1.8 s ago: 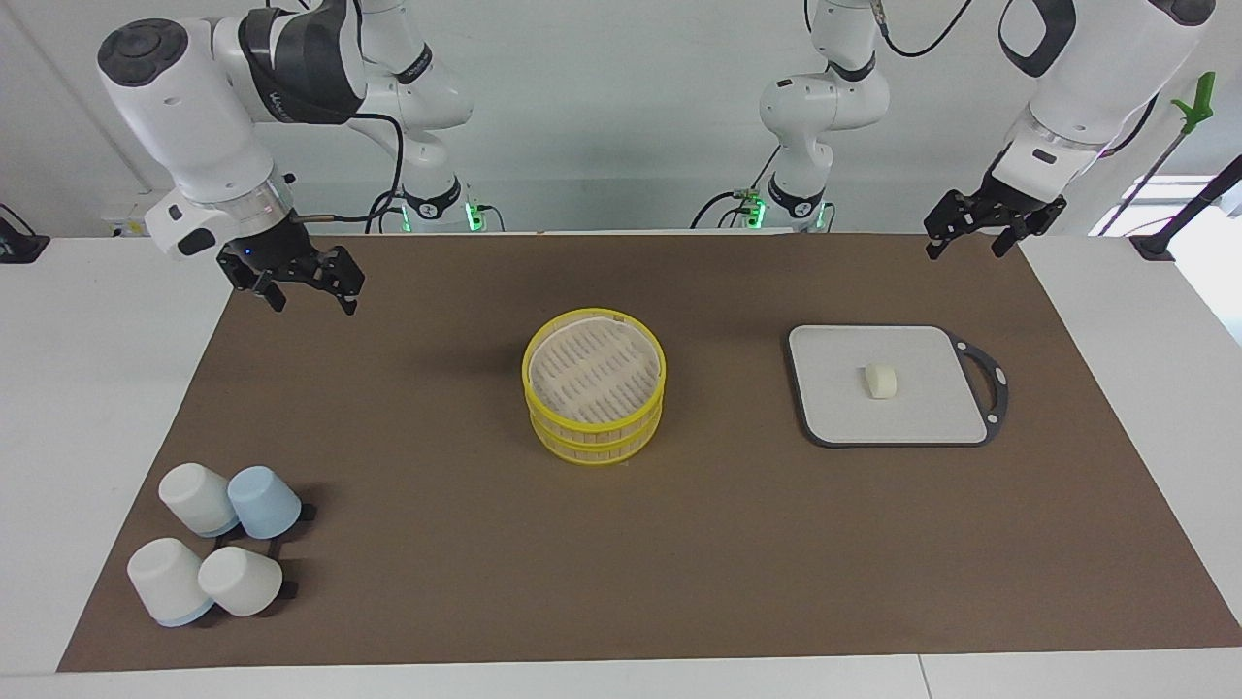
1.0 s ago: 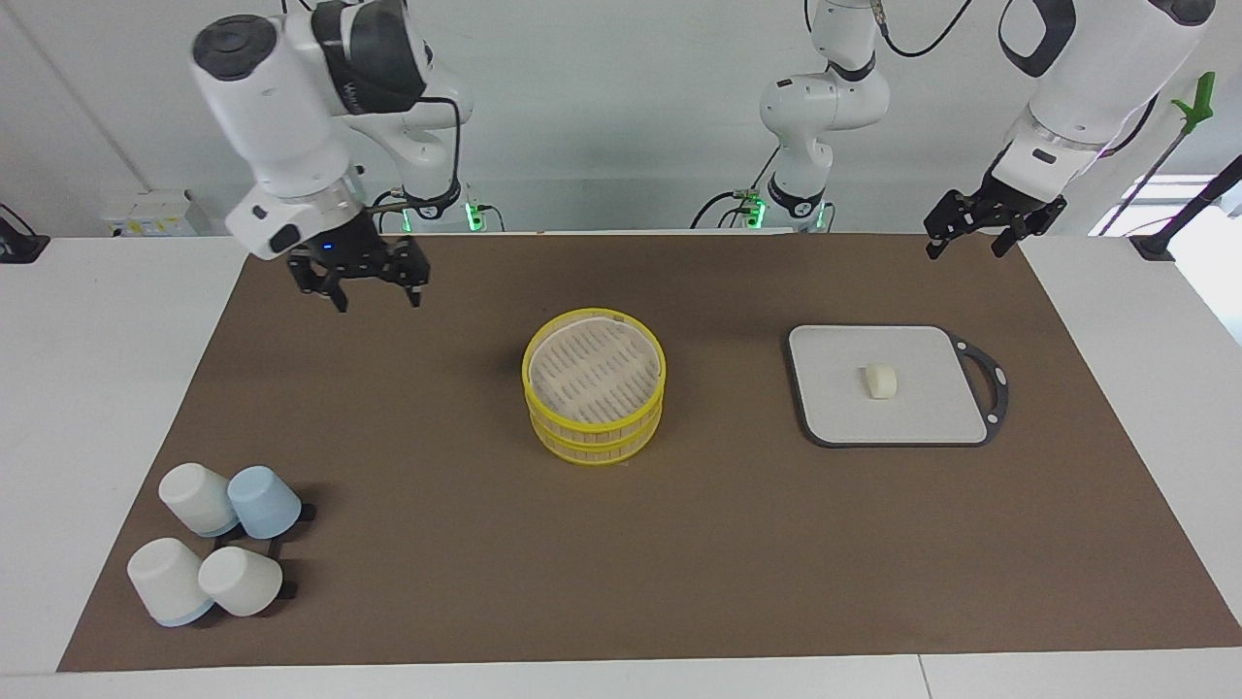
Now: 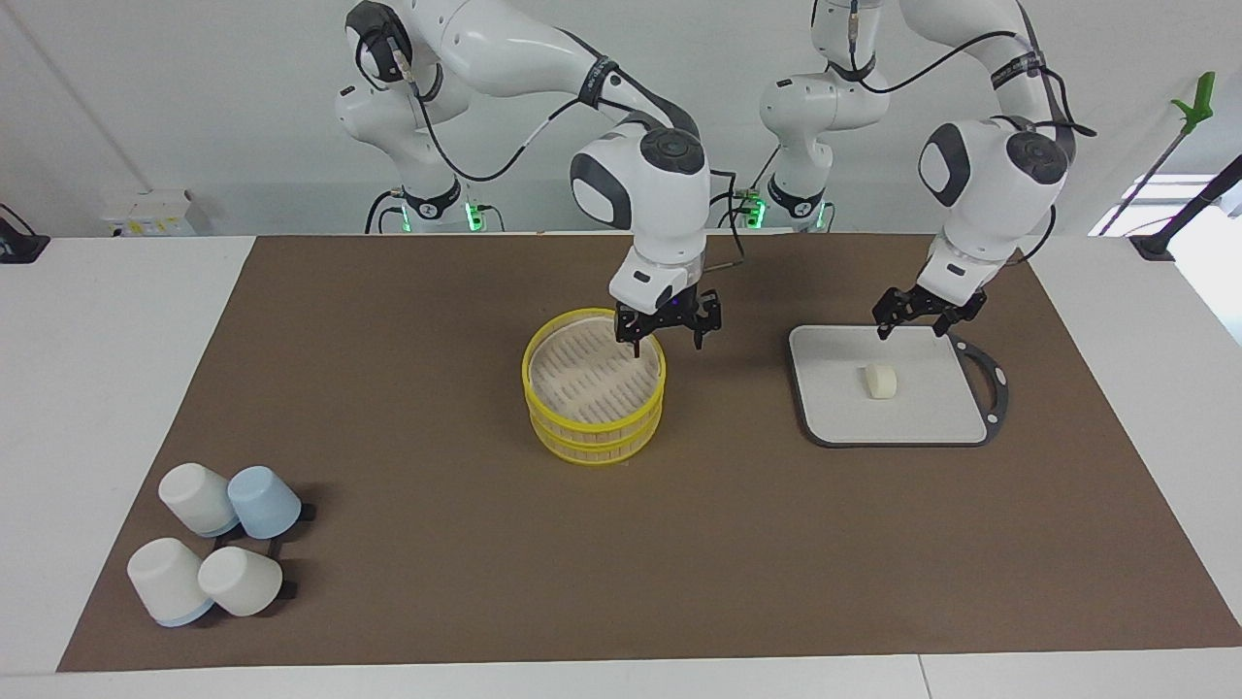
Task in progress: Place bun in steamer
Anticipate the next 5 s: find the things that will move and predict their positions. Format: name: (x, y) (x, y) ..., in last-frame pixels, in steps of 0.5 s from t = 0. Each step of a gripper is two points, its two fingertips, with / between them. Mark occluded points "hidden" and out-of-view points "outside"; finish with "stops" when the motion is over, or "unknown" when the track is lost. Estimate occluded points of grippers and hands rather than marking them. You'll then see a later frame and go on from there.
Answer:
yellow-rimmed steamer lid: (594, 373) (594, 373) (594, 373) (594, 373) (542, 369) (438, 373) (348, 374) (327, 370) (328, 369) (335, 370) (385, 368)
small white bun: (881, 381) (881, 381) (881, 381) (883, 382) (878, 381) (814, 366) (683, 360) (613, 375) (601, 396) (596, 406) (596, 406)
robot's left gripper: (886, 334)/(938, 331) (863, 373)/(911, 368) (859, 380)/(905, 375) (873, 383)/(886, 381) (877, 384)/(884, 383) (814, 365)/(823, 364) (660, 349)/(669, 347) (595, 397)/(604, 396) (589, 407)/(614, 402) (593, 398)/(645, 385) (725, 367)/(778, 346)
robot's right gripper: (638, 353)/(695, 346) (644, 361)/(687, 354) (652, 361)/(668, 358) (655, 362)/(661, 361) (628, 354)/(634, 353) (517, 357)/(524, 356) (415, 349)/(422, 348) (411, 349)/(418, 347) (411, 347)/(418, 345) (417, 346)/(424, 344) (455, 348)/(462, 346)

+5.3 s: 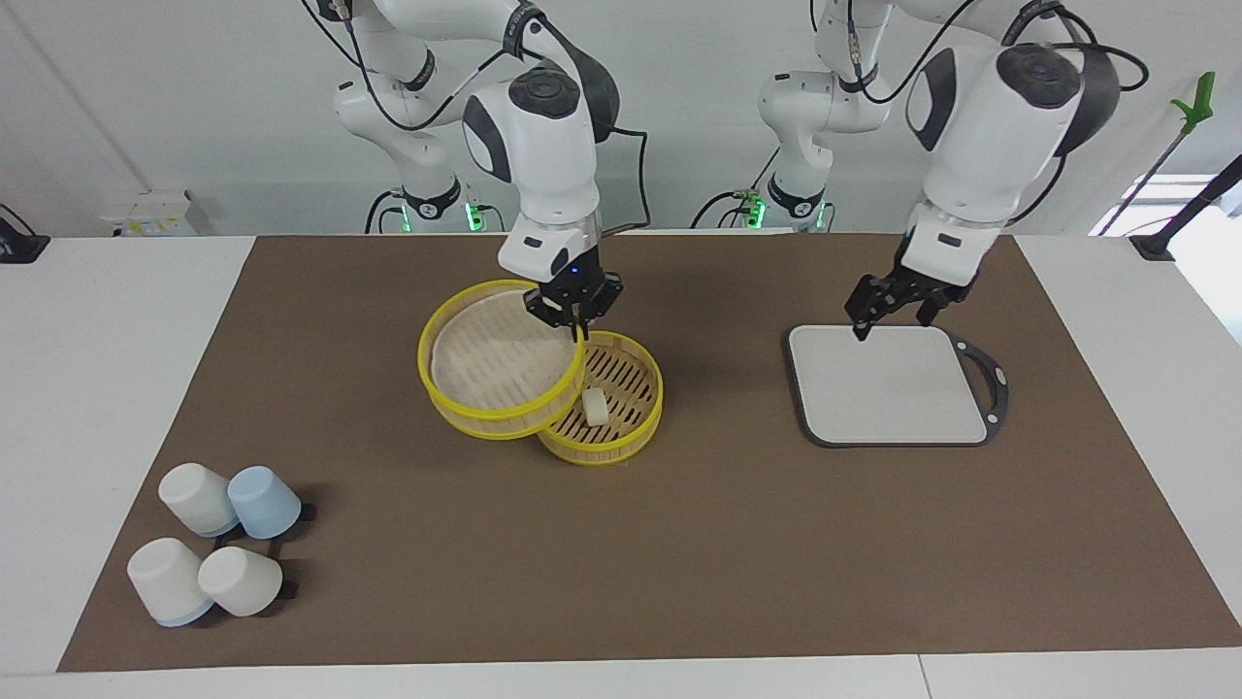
yellow-rimmed steamer lid: (503, 359) (573, 367) (586, 365) (596, 369) stops
robot's left gripper: (862, 337)/(920, 323) (931, 310)/(993, 303) (929, 308)/(990, 301) (927, 295)/(989, 289) stops
robot's right gripper: (575, 339)/(581, 338) (639, 348)/(644, 347) (650, 353)/(655, 352) (661, 358)/(666, 357) (658, 362)/(664, 361) (658, 365)/(663, 364) (649, 371)/(669, 367) (564, 352)/(624, 348) (425, 330)/(491, 327) (379, 285)/(445, 284) (355, 302)/(420, 297)

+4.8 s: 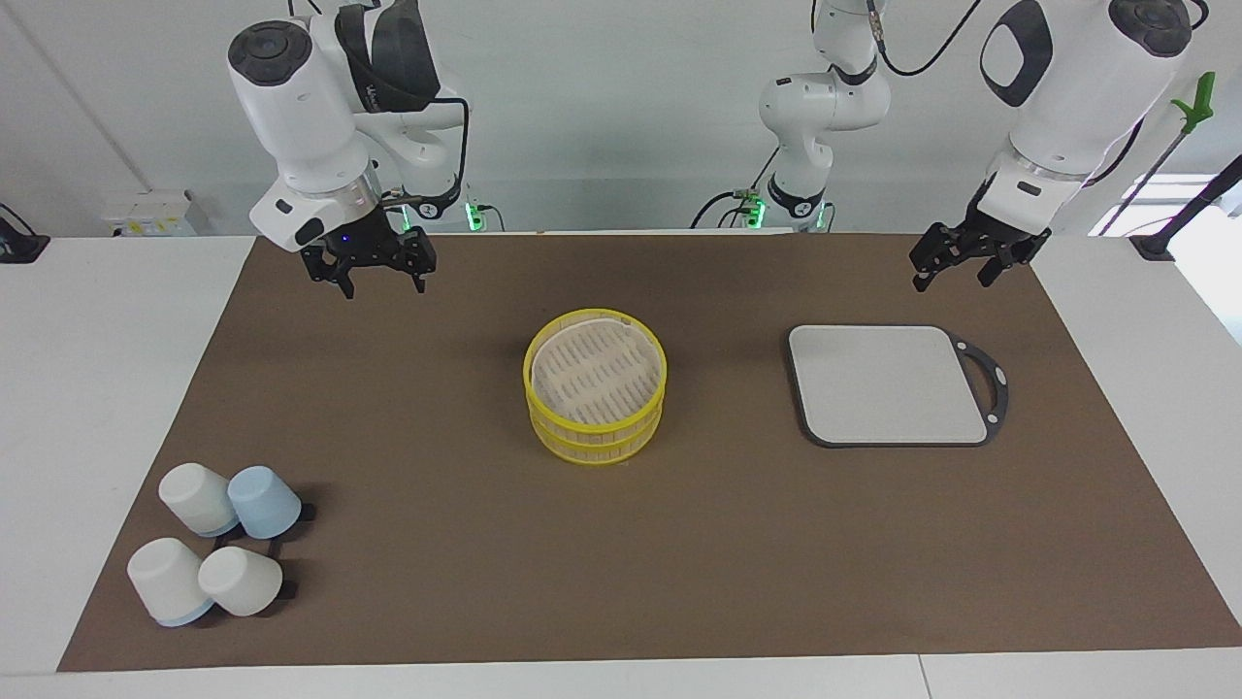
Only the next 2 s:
robot's right gripper: (354, 293)/(420, 288) (355, 305)/(420, 300) (331, 306)/(398, 303) (321, 305)/(388, 303) (316, 294)/(384, 292)

